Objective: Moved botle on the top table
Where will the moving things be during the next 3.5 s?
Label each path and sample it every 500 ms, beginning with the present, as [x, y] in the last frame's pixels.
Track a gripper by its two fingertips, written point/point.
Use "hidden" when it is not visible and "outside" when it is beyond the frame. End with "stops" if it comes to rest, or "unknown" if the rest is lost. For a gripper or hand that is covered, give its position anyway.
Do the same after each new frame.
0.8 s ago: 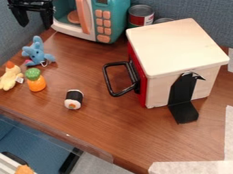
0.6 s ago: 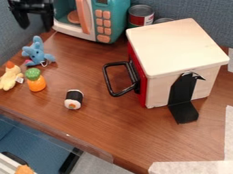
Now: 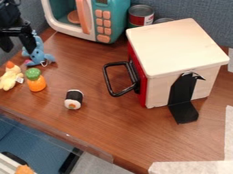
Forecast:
orange toy bottle with green cap: [36, 80] [36, 80] [35, 80] [34, 80] [45, 65] [67, 50] [87, 55] [87, 56]
black robot gripper: [8, 52]/[31, 53] [8, 68]/[31, 70] [16, 78]/[35, 80] [22, 86]/[39, 88] [34, 70]/[51, 73] [56, 56]/[74, 59] [78, 60]/[94, 64] [76, 61]/[95, 66]

